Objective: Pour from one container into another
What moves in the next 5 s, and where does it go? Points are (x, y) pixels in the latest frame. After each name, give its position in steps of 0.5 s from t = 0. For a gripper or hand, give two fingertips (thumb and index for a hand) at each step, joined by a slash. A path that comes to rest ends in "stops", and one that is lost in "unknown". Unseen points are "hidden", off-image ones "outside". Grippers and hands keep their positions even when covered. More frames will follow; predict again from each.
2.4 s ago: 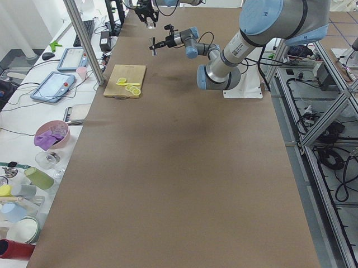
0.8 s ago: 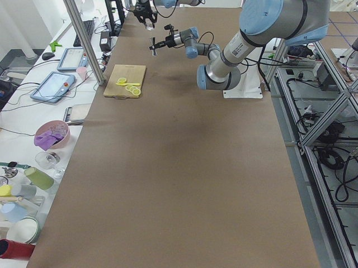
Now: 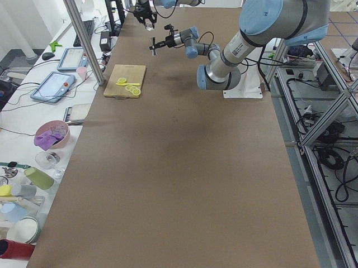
steel jigger: (153, 46) (153, 46) (153, 46) (153, 45) (153, 45) (154, 46) (154, 46) (154, 50) (154, 58) (154, 65) (155, 74)
small clear glass cup: (149, 25) (148, 24) (148, 23) (148, 22) (151, 23) (155, 25) (160, 27) (163, 27) (165, 27) (168, 27) (168, 27)
robot's left gripper: (150, 49)/(151, 49) (150, 49)/(151, 49) (150, 49)/(151, 48) (150, 48)/(151, 48) (150, 47)/(151, 46) (150, 45)/(151, 45) (150, 47)/(151, 46) (151, 52)/(152, 51) (151, 60)/(152, 59) (151, 67)/(152, 66) (151, 76)/(152, 74)
robot's right gripper: (153, 29)/(147, 29) (153, 28)/(146, 28) (152, 27)/(146, 28) (152, 26)/(146, 27) (155, 26)/(150, 27) (160, 28)/(154, 28) (164, 30)/(159, 31) (166, 30)/(160, 31) (170, 31)/(165, 32) (172, 30)/(166, 32) (172, 29)/(167, 30)

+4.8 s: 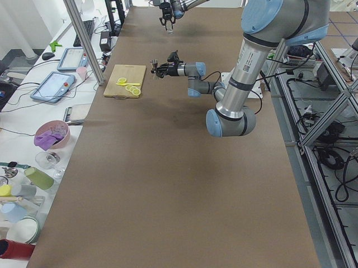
steel jigger: (154, 69) (155, 79) (156, 86) (156, 90) (156, 91) (157, 90) (163, 89) (169, 88) (171, 87) stops
small clear glass cup: (169, 27) (167, 26) (164, 29) (164, 34) (167, 39) (171, 43) (173, 44) (174, 44) stops
robot's left gripper: (151, 71)/(152, 69) (151, 80)/(153, 78) (152, 88)/(154, 86) (153, 93)/(154, 91) (153, 93)/(154, 91) (153, 92)/(154, 90) (157, 89)/(159, 87) (165, 89)/(166, 87) stops
robot's right gripper: (172, 30)/(167, 31) (171, 29)/(166, 30) (166, 31)/(160, 30) (165, 37)/(160, 36) (170, 42)/(165, 40) (172, 45)/(167, 44) (174, 46)/(169, 44) (175, 46)/(170, 44) (175, 46)/(171, 45) (176, 46)/(171, 45) (180, 44)/(171, 42)

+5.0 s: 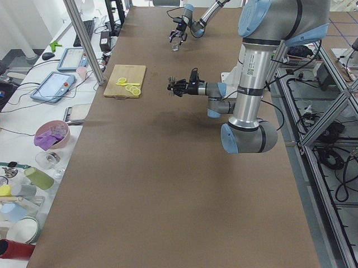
steel jigger: (172, 87) (172, 88) (172, 89) (172, 90) (172, 90) (171, 91) (171, 91) (171, 91) (171, 92) stops
robot's left gripper: (167, 89)/(168, 87) (167, 90)/(168, 88) (167, 91)/(168, 89) (167, 92)/(168, 90) (167, 92)/(168, 90) (167, 93)/(168, 91) (167, 93)/(168, 91) (167, 94)/(168, 92) (167, 94)/(168, 92) stops
robot's right gripper: (180, 44)/(172, 41) (181, 37)/(172, 34) (179, 30)/(172, 27) (176, 22)/(171, 18) (174, 18)/(174, 14) (176, 16)/(177, 12) (177, 14)/(179, 9) (177, 12)/(179, 6) (178, 11)/(177, 5) (179, 13)/(177, 7) (179, 10)/(178, 5)

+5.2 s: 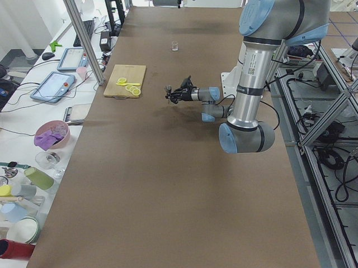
steel jigger: (169, 95) (165, 101) (164, 107) (163, 113) (161, 119) (161, 122) (161, 124) (162, 125) stops
robot's left gripper: (165, 98)/(166, 96) (162, 104)/(163, 102) (161, 112)/(162, 110) (159, 117)/(160, 115) (158, 123)/(159, 120) (158, 125)/(160, 123) (158, 126)/(160, 124) (158, 126)/(160, 124) (158, 126)/(160, 122) (158, 129)/(162, 119) (159, 133)/(164, 121)

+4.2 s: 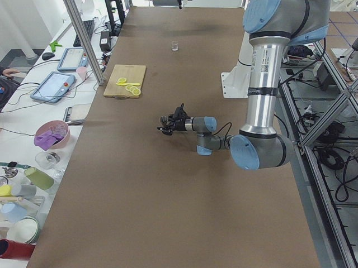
robot's left gripper: (158, 127)/(161, 121) (158, 130)/(163, 119) (160, 135)/(165, 123) (169, 132)/(174, 120) (175, 126)/(180, 115) (176, 117)/(181, 106) (177, 99)/(182, 88) (174, 78)/(180, 69) (174, 71)/(180, 63) (175, 66)/(181, 58) (172, 64)/(178, 56)

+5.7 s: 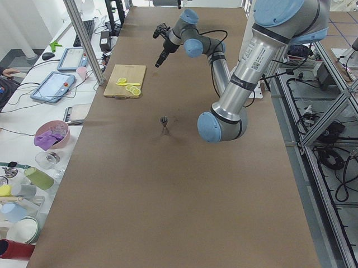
human hand: (13, 77)/(20, 71) (15, 64)/(22, 57) (17, 50)/(23, 42) (19, 44)/(26, 35) (23, 44)/(29, 36) (25, 44)/(31, 36) stops
robot's left gripper: (155, 67)/(161, 59) (135, 80)/(144, 70) (123, 114)/(133, 101) (121, 161)/(129, 143) (146, 197)/(150, 176) (153, 199)/(157, 178) (151, 196)/(154, 175) (147, 189)/(149, 168) stops

